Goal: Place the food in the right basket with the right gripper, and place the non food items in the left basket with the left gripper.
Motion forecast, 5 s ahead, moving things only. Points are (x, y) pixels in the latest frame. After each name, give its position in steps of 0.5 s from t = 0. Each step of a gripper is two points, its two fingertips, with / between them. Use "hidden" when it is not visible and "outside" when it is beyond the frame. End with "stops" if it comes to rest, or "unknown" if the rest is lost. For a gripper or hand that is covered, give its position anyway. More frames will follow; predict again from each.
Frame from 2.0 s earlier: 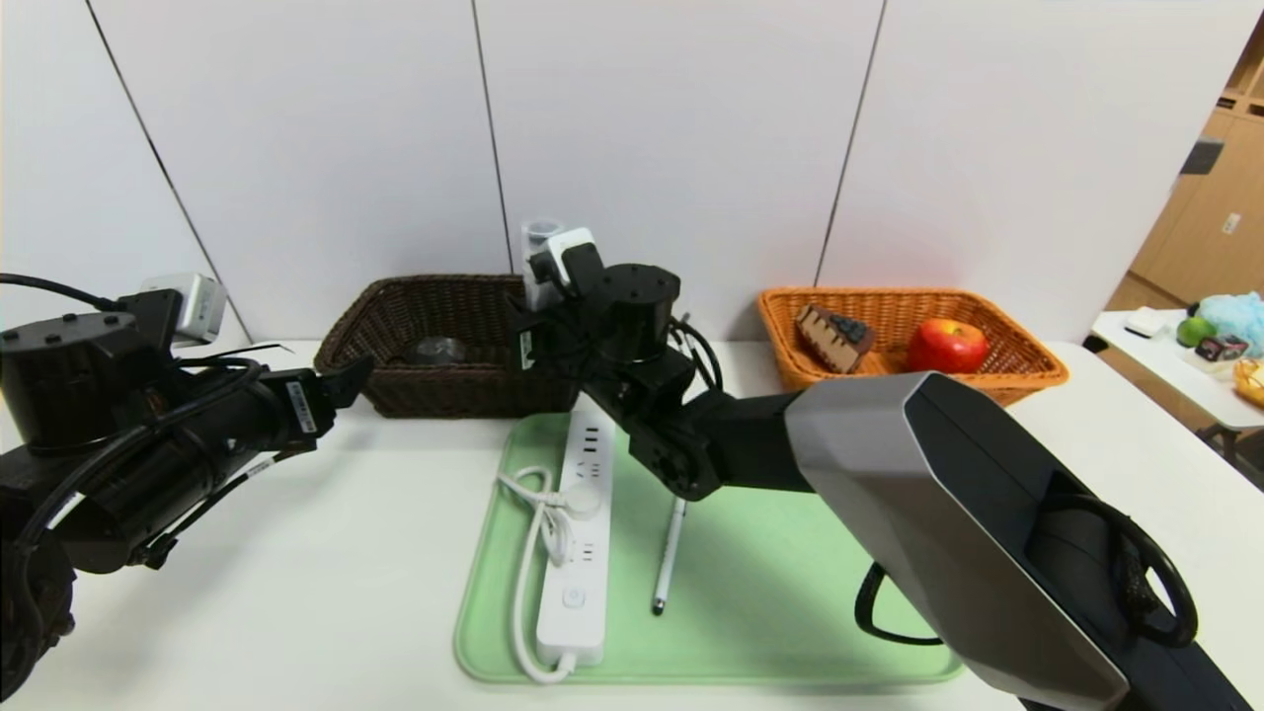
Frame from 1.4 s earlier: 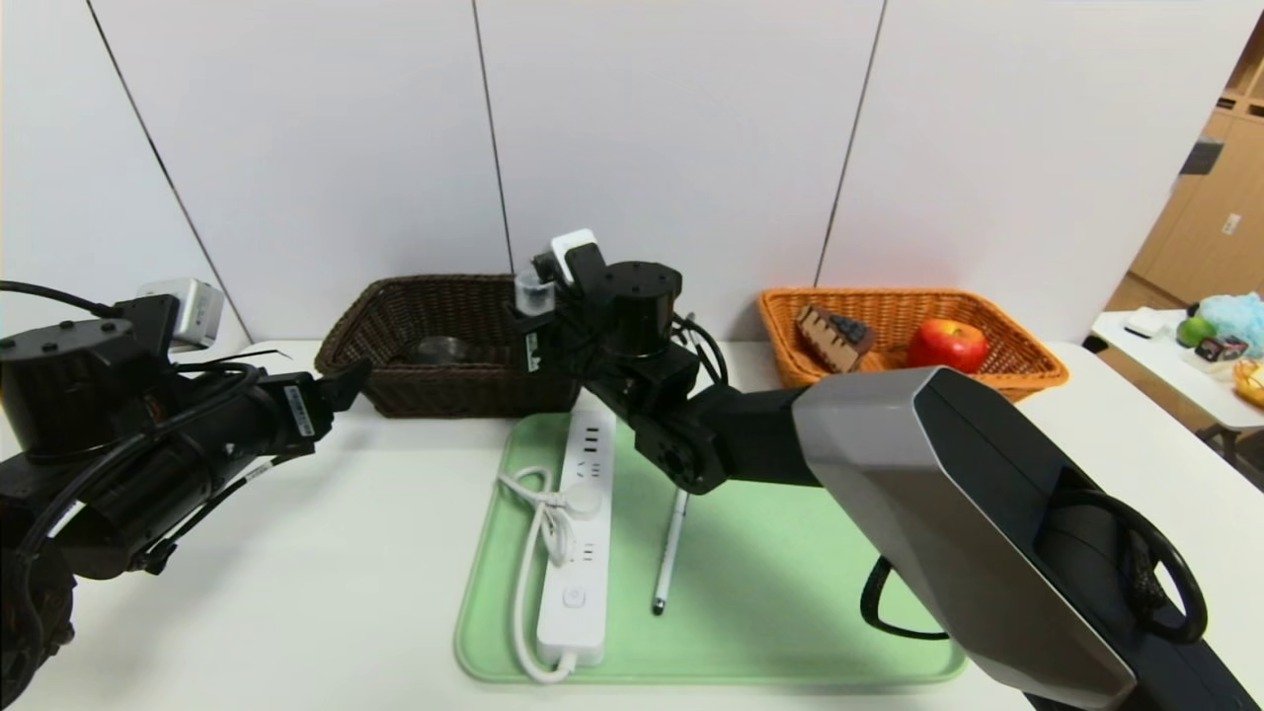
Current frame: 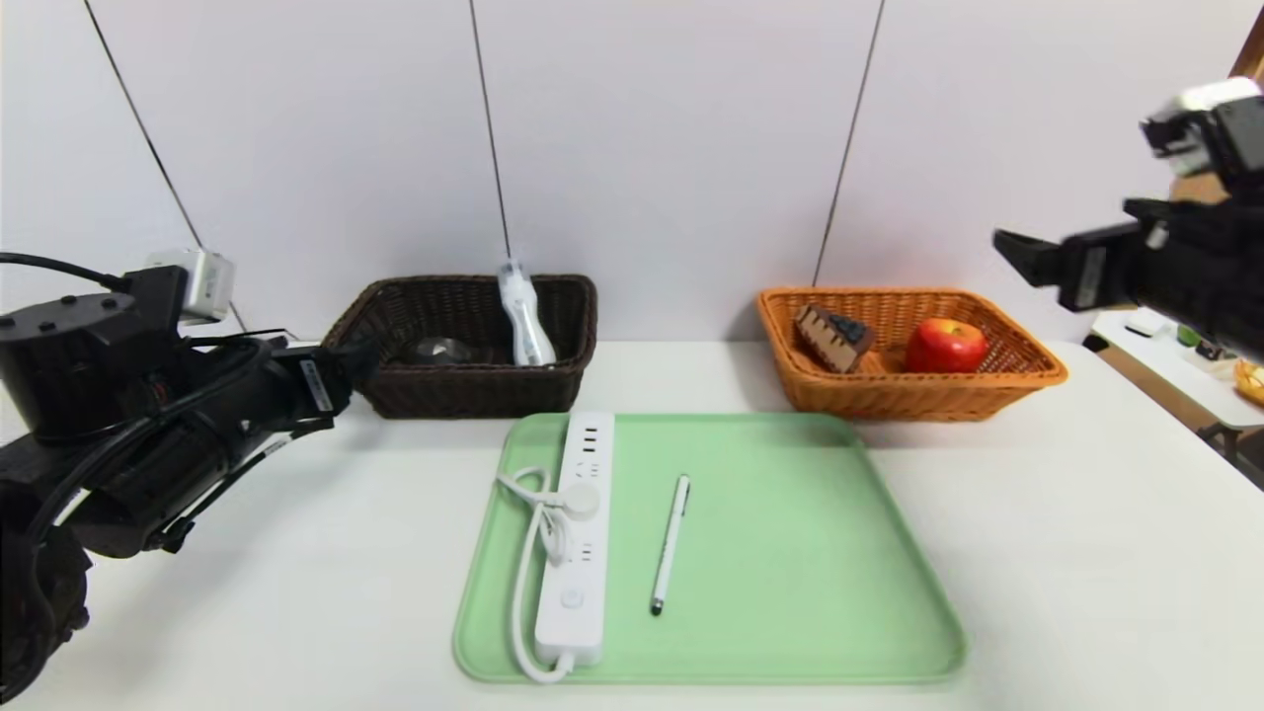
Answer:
robot's left gripper: (287, 350)/(382, 339) (398, 346)/(502, 352) (414, 490)/(535, 497) (419, 486)/(523, 523) (440, 411)/(477, 511) (390, 372)/(393, 477) (469, 423)/(471, 532) (523, 429)/(521, 527) (525, 448)/(520, 543) (536, 433)/(532, 524) (538, 430)/(538, 517)
robot's right gripper: (1012, 232)/(1131, 207) (1147, 386)/outside (1166, 410)/outside (1170, 410)/outside (1173, 413)/outside (1162, 435)/outside (1161, 449)/outside (1169, 438)/outside stops

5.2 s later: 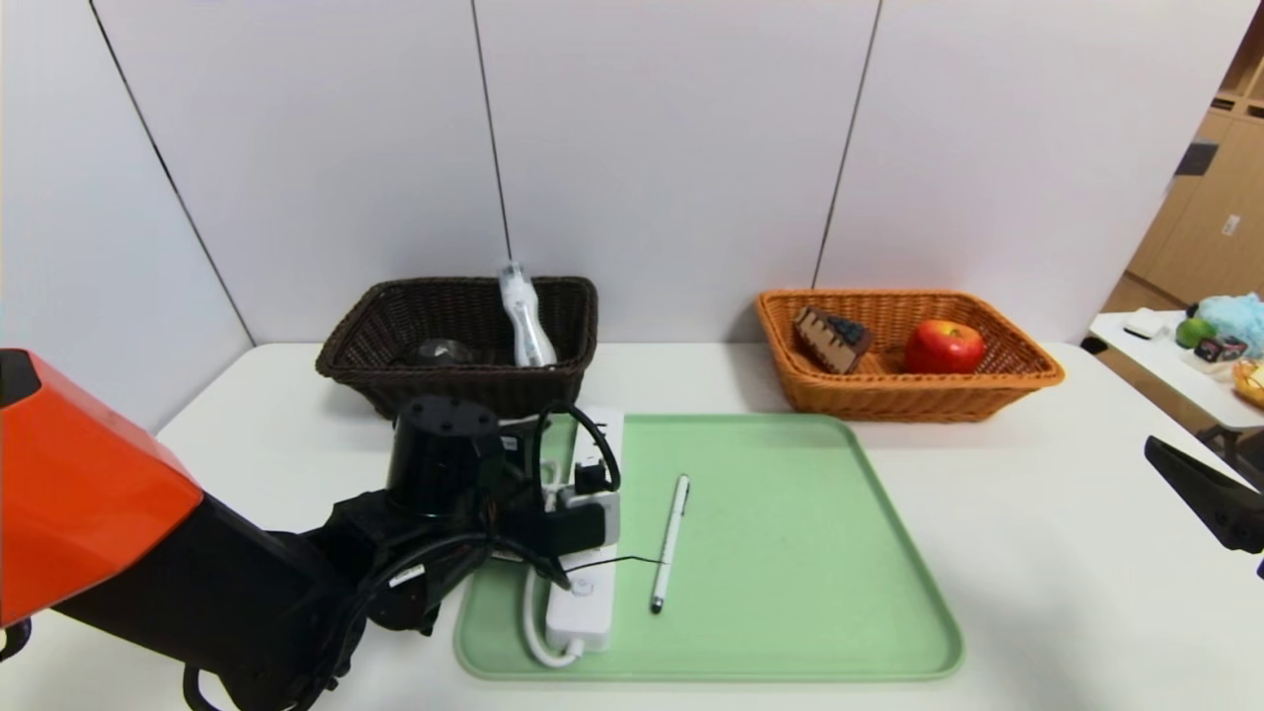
white power strip: (583, 529) (587, 525) (609, 505) (615, 415) (550, 237) (460, 142) (397, 206) (453, 252) (479, 275) (474, 274) (465, 262)
robot's left gripper: (538, 448)/(538, 511) (538, 482)/(538, 488) (555, 457)/(556, 463) (619, 428)/(621, 434) (645, 264)/(649, 269) (382, 200)/(389, 200) (376, 269)/(382, 269) (436, 310)/(442, 311) (462, 319)/(467, 321) (450, 325)/(455, 326) (450, 295)/(455, 297)
robot's right gripper: (1167, 435)/outside (1167, 435)/outside (1160, 443)/outside (1150, 453)/outside (1147, 459)/outside (1143, 466)/outside (1138, 482)/outside stops

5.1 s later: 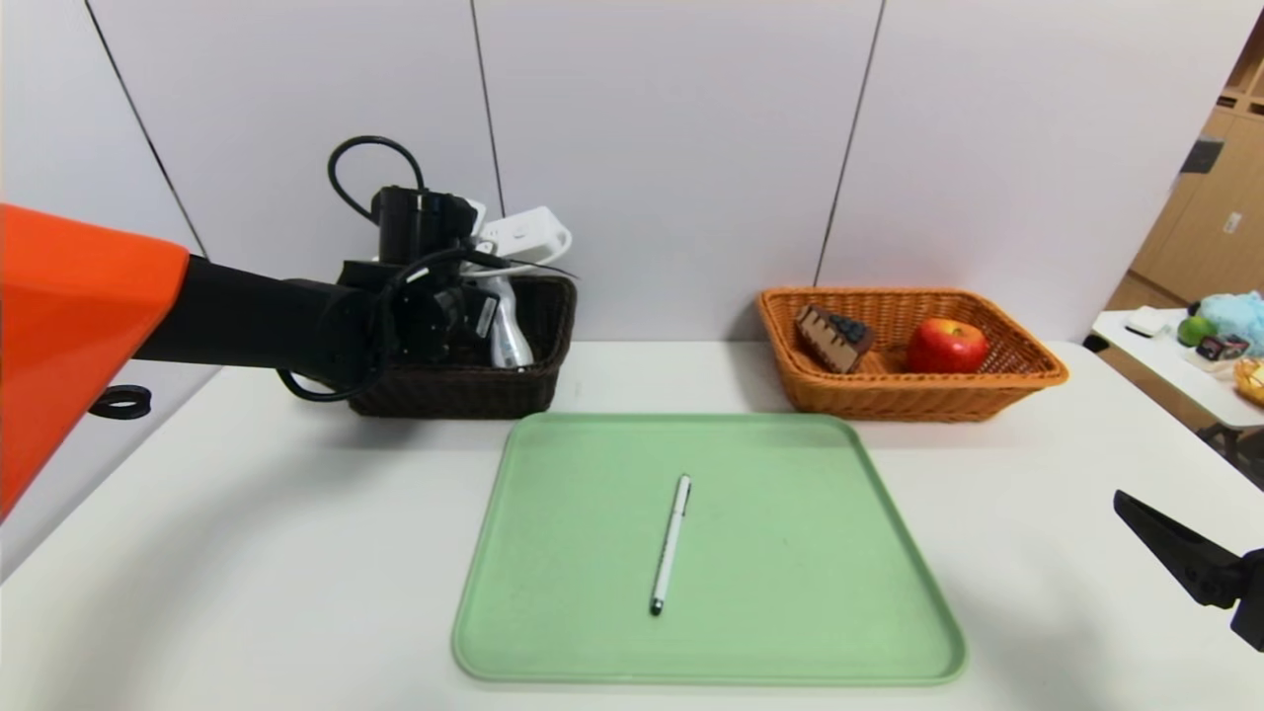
white power strip: (464, 261) (462, 289) (446, 346) (446, 346) hidden (446, 346) stops
robot's left gripper: (450, 294)/(455, 296) (422, 303)/(446, 311) (392, 271)/(457, 293) (478, 264)/(573, 269) (530, 417)/(641, 422) (614, 494)/(723, 515) (612, 527)/(713, 554) (608, 526)/(684, 544) (641, 535)/(644, 536) (641, 513)/(644, 514) (491, 258)/(495, 258)
robot's right gripper: (1133, 488)/(1261, 461) (1133, 487)/(1262, 460) (1134, 487)/(1262, 459) (1133, 490)/(1262, 462) (1133, 504)/(1262, 476) (1144, 497)/outside (1151, 495)/outside (1156, 500)/outside (1162, 501)/outside (1164, 505)/outside (1158, 516)/outside

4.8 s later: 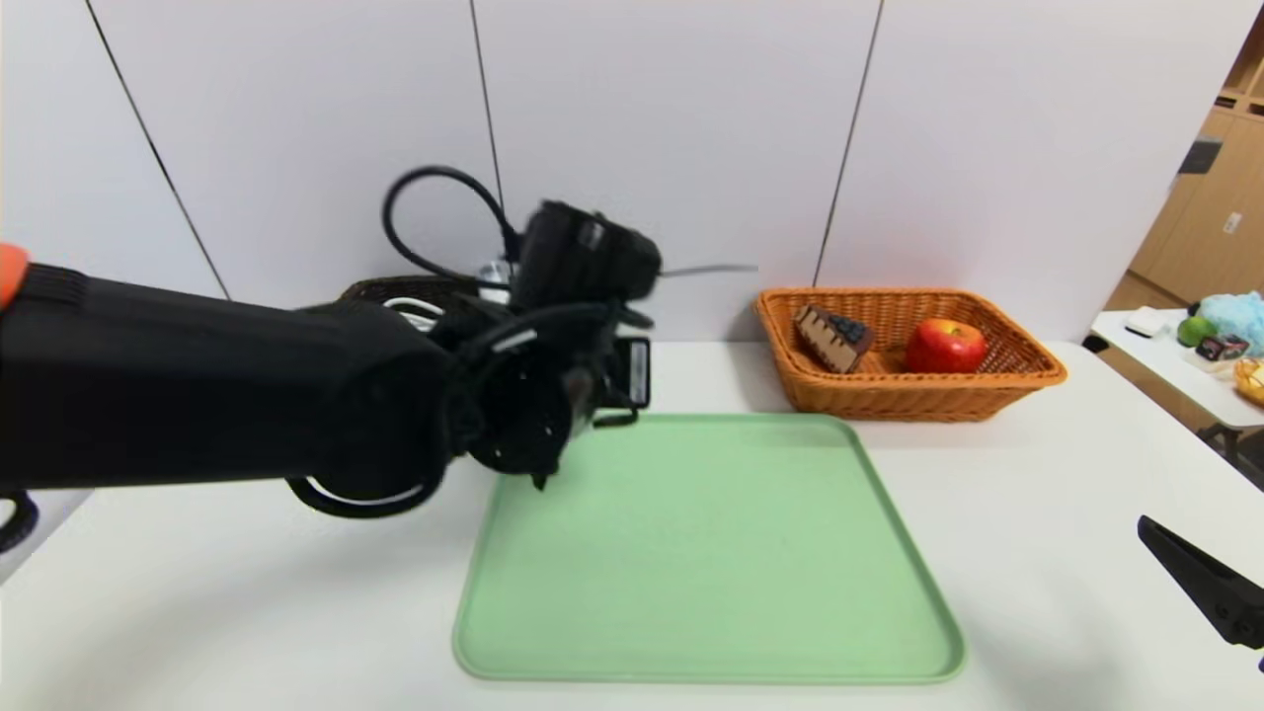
white pen: hidden (407, 216) (401, 263) (427, 290) (450, 314) stops
robot's left gripper: (591, 357)/(595, 357) (404, 235)/(407, 235) (398, 273)/(401, 273) (385, 279)/(418, 278) (361, 266)/(428, 265) (236, 308)/(342, 305) outside/(125, 471) outside/(31, 564) outside outside outside
robot's right gripper: (1159, 514)/outside (1158, 519)/outside (1159, 529)/outside (1160, 531)/outside (1162, 528)/outside (1206, 525)/outside outside outside outside outside outside

